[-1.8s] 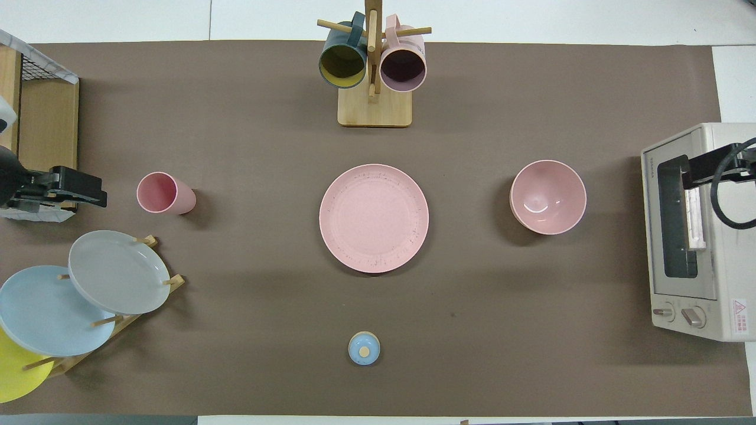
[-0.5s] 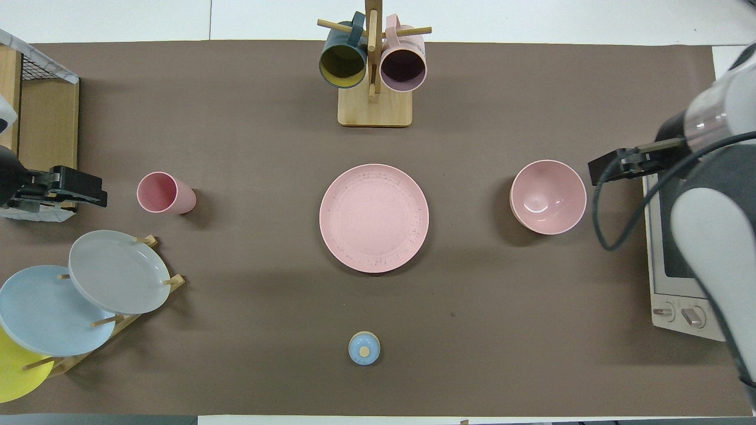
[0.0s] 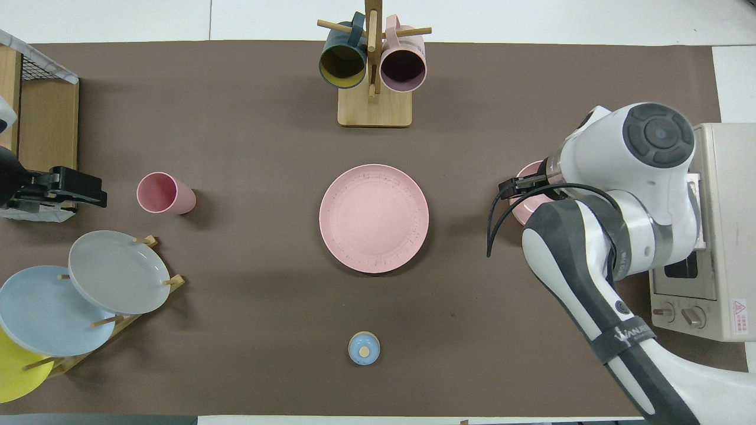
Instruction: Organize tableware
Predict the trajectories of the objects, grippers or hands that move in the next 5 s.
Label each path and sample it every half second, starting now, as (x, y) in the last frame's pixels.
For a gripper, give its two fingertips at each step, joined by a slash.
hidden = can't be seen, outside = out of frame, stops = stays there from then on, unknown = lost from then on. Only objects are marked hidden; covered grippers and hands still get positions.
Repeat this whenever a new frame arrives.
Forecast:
pink bowl: (548, 197) (548, 197) (548, 197) (548, 197) hidden hidden (413, 199) (386, 203) (378, 204) stops
robot's left gripper: (98, 198)/(34, 204) (98, 199)/(34, 204) (98, 199)/(34, 204) (98, 199)/(34, 204) (98, 198)/(34, 204) (97, 193)/(33, 198) (132, 169)/(76, 174) (181, 164)/(135, 168) (190, 171)/(145, 176) (198, 184)/(156, 190) (186, 192)/(174, 194)
robot's right gripper: (556, 185)/(509, 192) (536, 198)/(494, 207) (527, 202)/(497, 208) (522, 204)/(500, 209) (514, 204)/(511, 205) (485, 204)/(482, 204) (386, 206)/(384, 206) (346, 221)/(344, 222) stops

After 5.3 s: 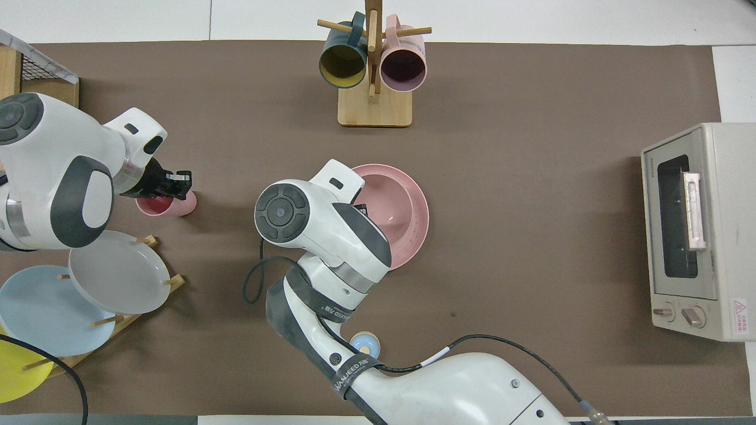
pink cup: (165, 196) (141, 183) (142, 181) (196, 187) (287, 206) (367, 209) hidden (379, 203) stops
robot's left gripper: (180, 192)/(177, 193) (156, 177)/(153, 178) (151, 176)/(148, 176) (226, 178)/(223, 179) (321, 197)/(318, 198) (389, 201)/(387, 202) (401, 204)/(399, 205) (398, 206)/(395, 207) (395, 200)/(393, 201) (400, 187)/(370, 201) (362, 160)/(315, 182)
robot's right gripper: (342, 216)/(340, 216) (351, 211)/(333, 214) (376, 181)/(354, 183) (425, 169)/(396, 170) (619, 144)/(558, 148) (693, 178)/(630, 180) (694, 188)/(634, 189) (707, 190)/(645, 191) (710, 193)/(649, 193) (742, 193)/(677, 191) (755, 194)/(688, 191)

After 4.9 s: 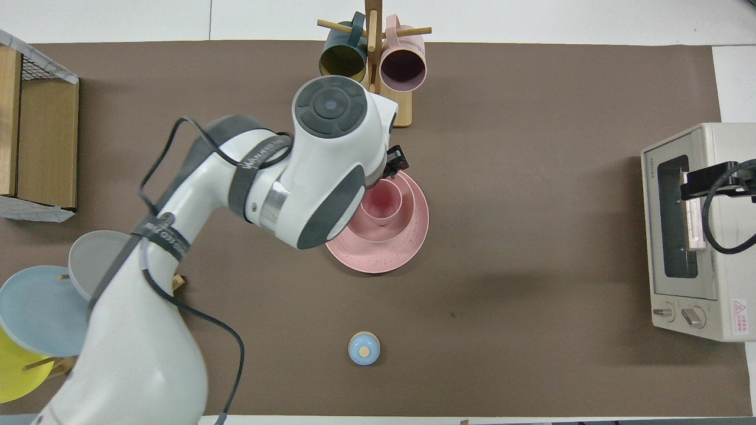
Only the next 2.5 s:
robot's left gripper: (387, 172)/(343, 192) (217, 140)/(160, 161) (90, 175)/(30, 189) (89, 185)/(25, 196) (86, 208)/(19, 218) (85, 208)/(18, 215)

